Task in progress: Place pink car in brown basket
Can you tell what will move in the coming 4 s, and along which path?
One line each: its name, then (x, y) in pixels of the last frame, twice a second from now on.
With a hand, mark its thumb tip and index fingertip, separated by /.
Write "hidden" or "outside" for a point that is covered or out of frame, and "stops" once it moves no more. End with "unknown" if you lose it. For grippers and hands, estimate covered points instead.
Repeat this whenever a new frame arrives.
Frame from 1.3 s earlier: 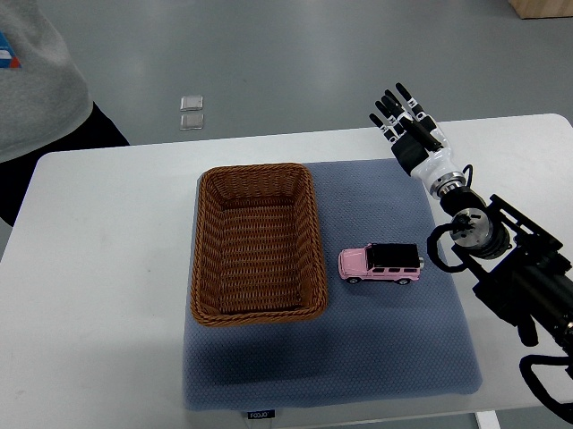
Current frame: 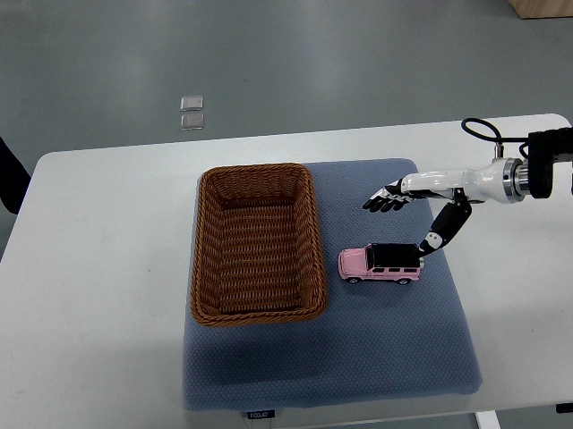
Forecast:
pink toy car: (381, 264) (381, 264) (381, 267) (382, 216) (364, 186) (317, 208) (269, 231) (251, 240) (251, 240)
black and white robot hand: (423, 251)/(367, 207) (402, 275)/(359, 228) (401, 281)/(365, 244) (408, 227)/(368, 195) (392, 196)/(349, 163) (339, 219)/(297, 181) (287, 242)/(245, 200) (316, 197)/(285, 155) (398, 108)/(385, 69)

